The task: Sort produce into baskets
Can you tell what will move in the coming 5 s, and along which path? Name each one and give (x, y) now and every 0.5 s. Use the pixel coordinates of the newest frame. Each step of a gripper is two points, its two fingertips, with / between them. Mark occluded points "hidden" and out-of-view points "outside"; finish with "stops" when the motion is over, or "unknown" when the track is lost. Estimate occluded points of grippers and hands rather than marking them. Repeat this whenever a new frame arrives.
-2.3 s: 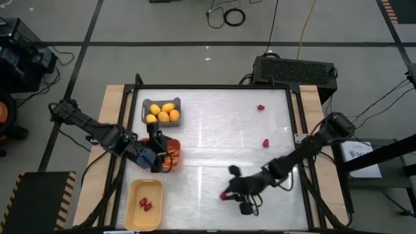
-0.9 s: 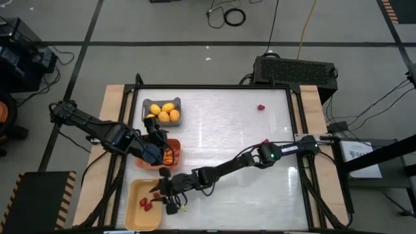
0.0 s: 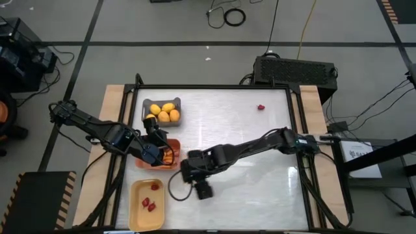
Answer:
red strawberry: hidden hidden hidden hidden hidden hidden hidden (203, 169) (168, 193) (155, 197) (157, 199)
robot's left gripper: (168, 133)/(171, 145) (170, 134)/(173, 146) (179, 144)/(181, 155) (187, 147)/(188, 159) (187, 147)/(188, 159) (187, 147)/(188, 159) (185, 148)/(185, 160) (177, 144)/(177, 156) (174, 140)/(175, 151) (172, 135)/(173, 146) (172, 134)/(173, 145)
robot's right gripper: (191, 186)/(189, 175) (238, 166)/(237, 155) (262, 154)/(266, 145) (263, 142)/(271, 139) (261, 144)/(269, 141) (263, 144)/(266, 143) (240, 145)/(241, 144) (204, 168)/(204, 165) (165, 201)/(164, 198) (152, 200)/(152, 196) (152, 201)/(151, 194)

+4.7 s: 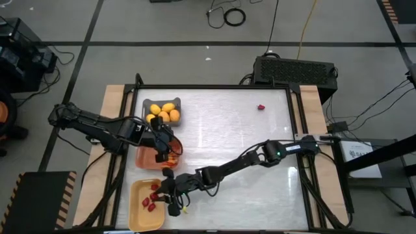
red strawberry: (261, 107) (261, 107) (261, 107) (261, 107) hidden hidden hidden hidden hidden hidden (184, 174)
robot's left gripper: (172, 134)/(173, 145) (172, 134)/(174, 145) (172, 134)/(174, 145) (172, 135)/(174, 146) (175, 135)/(176, 146) (178, 133)/(179, 144) (178, 129)/(180, 140) (178, 129)/(180, 140) (179, 129)/(180, 140) (172, 128)/(174, 140) (164, 122)/(167, 133)
robot's right gripper: (152, 199)/(151, 195) (152, 202)/(151, 192) (187, 187)/(186, 177) (229, 147)/(230, 137) (262, 124)/(262, 115) (260, 110)/(260, 102) (261, 111)/(261, 103) (261, 112)/(261, 105) (259, 106)/(259, 104) (229, 125)/(229, 124) (183, 176)/(182, 174)

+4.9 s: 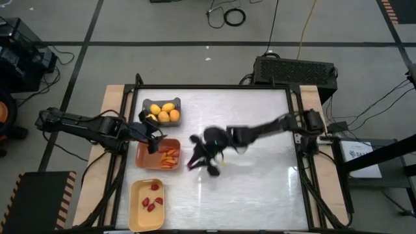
red strawberry: (189, 167) (163, 202) (149, 202) (151, 197) (151, 193) stops
robot's left gripper: (164, 126)/(167, 136) (164, 120)/(169, 130) (165, 119)/(169, 130) (165, 120)/(169, 130) (165, 121)/(169, 132) (172, 124)/(174, 135) (173, 128)/(173, 140) (164, 124)/(164, 135) (165, 128)/(166, 138) stops
robot's right gripper: (190, 166)/(189, 164) (163, 203)/(161, 201) (147, 204)/(146, 201) (148, 199)/(145, 192) (160, 190)/(156, 181) (196, 154)/(194, 148) (216, 130)/(215, 125) (234, 132)/(234, 129) (244, 135)/(244, 135) (252, 133)/(252, 133) (255, 130)/(255, 130)

